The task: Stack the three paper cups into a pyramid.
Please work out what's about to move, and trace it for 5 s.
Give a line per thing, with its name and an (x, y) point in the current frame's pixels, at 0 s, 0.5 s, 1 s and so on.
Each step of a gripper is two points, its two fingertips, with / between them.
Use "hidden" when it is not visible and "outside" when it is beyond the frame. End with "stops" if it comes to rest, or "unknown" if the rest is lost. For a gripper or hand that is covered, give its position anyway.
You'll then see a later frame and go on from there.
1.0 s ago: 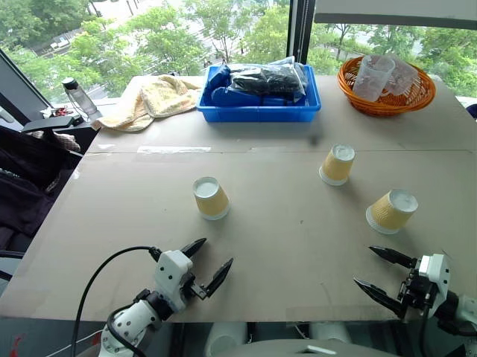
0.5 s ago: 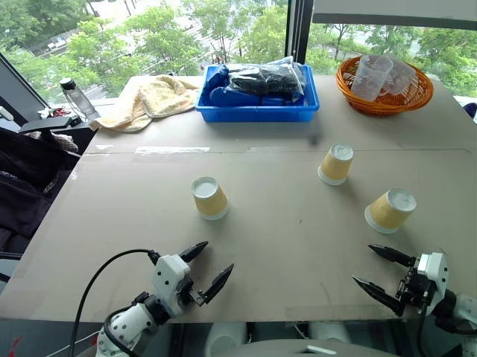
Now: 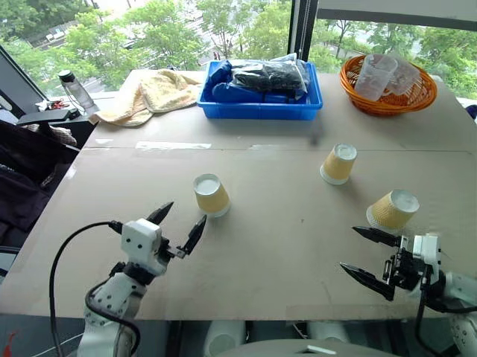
yellow paper cup: (211, 198) (214, 191) (225, 196) (262, 215) (282, 219) (282, 219) (282, 219) (282, 219) (277, 219) stops
yellow paper cup: (391, 211) (391, 211) (391, 211) (391, 211) (391, 211) (391, 211) (391, 211) (367, 219) (315, 228) stops
left gripper: (174, 202)/(206, 215) (198, 180)/(227, 193) (214, 179)/(238, 190) (257, 193)/(275, 214) (282, 190)/(296, 223) (259, 186)/(258, 231) (249, 182)/(255, 221) (243, 179)/(250, 219) (233, 176)/(239, 216) (232, 173)/(239, 214) (231, 171)/(239, 212)
right gripper: (352, 228)/(339, 263) (330, 206)/(318, 248) (329, 201)/(315, 242) (334, 201)/(319, 240) (350, 199)/(329, 234) (417, 186)/(380, 201) (408, 194)/(378, 203) (387, 204)/(359, 215) (329, 210)/(306, 229) (339, 176)/(312, 196) (348, 142)/(319, 162)

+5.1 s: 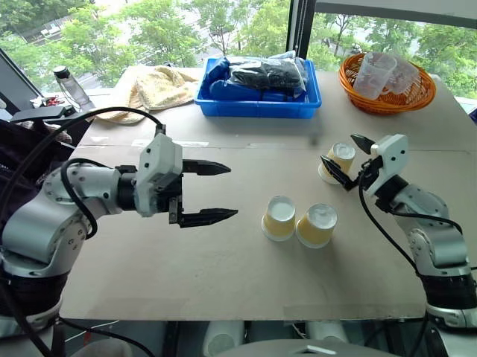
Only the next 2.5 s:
yellow paper cup: (337, 164) (333, 163) (333, 160) (306, 185) (307, 195) (307, 201)
left gripper: (231, 170)/(238, 211) (224, 155)/(237, 191) (224, 156)/(236, 190) (223, 160)/(232, 198) (228, 164)/(233, 205) (231, 166)/(236, 208)
right gripper: (350, 135)/(320, 155) (347, 141)/(320, 152) (346, 143)/(324, 151) (320, 158)/(301, 183) (320, 169)/(302, 196) (317, 174)/(301, 203)

